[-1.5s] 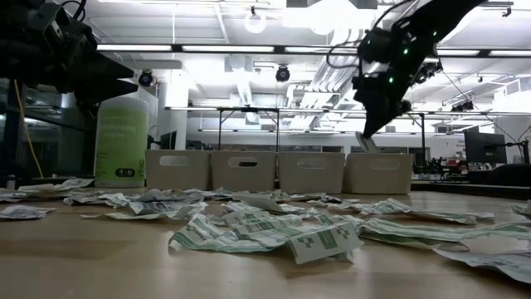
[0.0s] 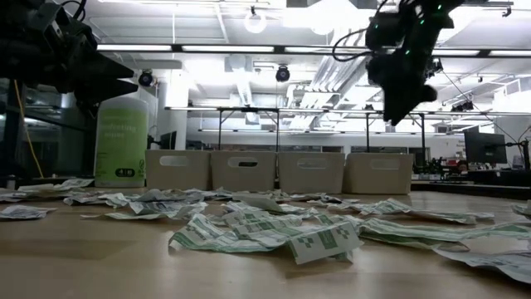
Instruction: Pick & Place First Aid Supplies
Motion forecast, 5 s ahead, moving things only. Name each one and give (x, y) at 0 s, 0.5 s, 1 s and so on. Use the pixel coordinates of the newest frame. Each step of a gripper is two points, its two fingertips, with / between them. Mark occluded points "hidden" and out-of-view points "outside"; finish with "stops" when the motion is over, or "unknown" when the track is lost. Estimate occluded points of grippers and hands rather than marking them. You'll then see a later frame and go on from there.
long white bandage packet: (526, 211) (526, 211) (526, 211) (526, 211) (526, 211) (526, 210) (525, 208) (523, 208) (519, 206) (469, 170) (399, 124)
robot's right gripper: (387, 122)/(393, 126) (423, 106)/(429, 113) (517, 125)/outside outside outside outside outside outside outside (507, 126)/(507, 126) (408, 101)/(408, 101)

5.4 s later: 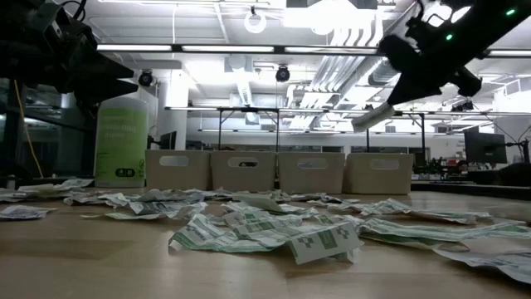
long white bandage packet: (373, 117) (373, 134) hidden hidden hidden hidden hidden hidden hidden hidden hidden
robot's right gripper: (388, 103)/(388, 103) (384, 123)/(384, 123) (387, 144)/(388, 144) (360, 125)/(369, 131) (371, 125)/(379, 138) (404, 103)/(413, 122) (403, 58)/(413, 81) (455, 116)/(473, 124) (493, 170)/(514, 169) (510, 186)/outside (501, 202)/(522, 198)

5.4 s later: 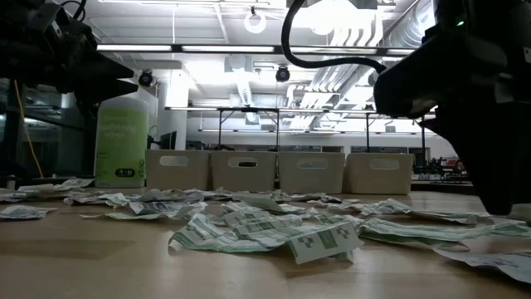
square white packet: (511, 215) (511, 216) (511, 217) (488, 194) (488, 126) (407, 108) (380, 125) (377, 136) (373, 147) hidden hidden
thin bandage strip: (450, 214) (448, 214) (445, 213) (436, 205) (426, 208) stops
robot's right gripper: (502, 210)/(524, 205) (517, 221)/outside (514, 227)/(529, 221) (492, 191)/(493, 191) (485, 115)/(485, 115) (408, 108)/(408, 108) (387, 124)/(387, 124) (375, 135)/(375, 135) (376, 148)/(376, 148) (390, 145)/(388, 142) (396, 107)/(397, 110)

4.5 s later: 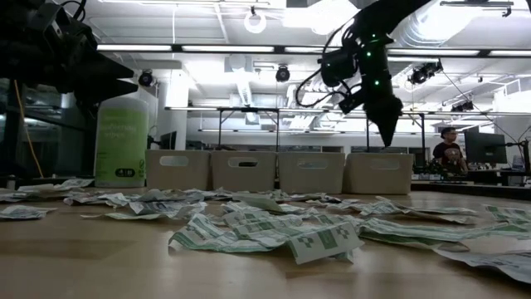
green-striped bandage packet: (512, 216) (512, 216) (512, 216) (512, 216) (512, 216) (512, 216) (514, 216) (517, 217) (524, 220) (509, 183) (465, 152)
robot's right gripper: (390, 145)/(388, 142) (396, 107)/(397, 110) (442, 122)/(438, 131) (505, 176)/(494, 187) (514, 205)/(500, 215) (520, 204)/(503, 216) outside/(518, 229) outside/(527, 229) outside (509, 162)/(509, 162) (445, 130)/(445, 130)

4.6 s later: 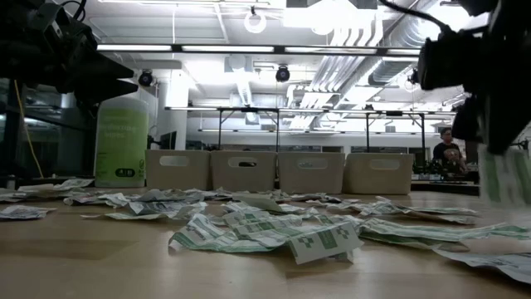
green-striped bandage packet: (506, 175) (454, 146) (402, 118) (350, 89) (364, 113) (369, 146) (377, 162) hidden hidden hidden hidden
robot's right gripper: (498, 150)/(498, 150) (434, 131)/(434, 131) (371, 118)/(371, 118) (361, 75)/(361, 75) (372, 105)/(372, 105) (379, 139)/(379, 139) (381, 153)/(382, 153) (375, 151)/(384, 152) (357, 110)/(366, 112) (366, 90)/(373, 95) (369, 70)/(374, 80)

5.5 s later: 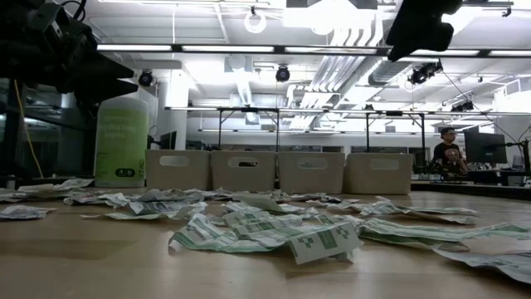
thin bandage strip: (427, 208) (427, 208) (427, 208) (427, 209) (427, 210) (427, 210) (427, 209) (428, 205) (418, 175) (402, 136) (397, 133)
robot's right gripper: (388, 43)/(390, 58) (420, 82)/(412, 93) (458, 149)/(443, 153) (478, 201)/(458, 196) (467, 212)/(449, 204) (482, 243)/(463, 236) (471, 240)/(462, 235) (464, 236)/(464, 236) (436, 169)/(436, 169) (417, 137)/(417, 137) (407, 137)/(407, 137)

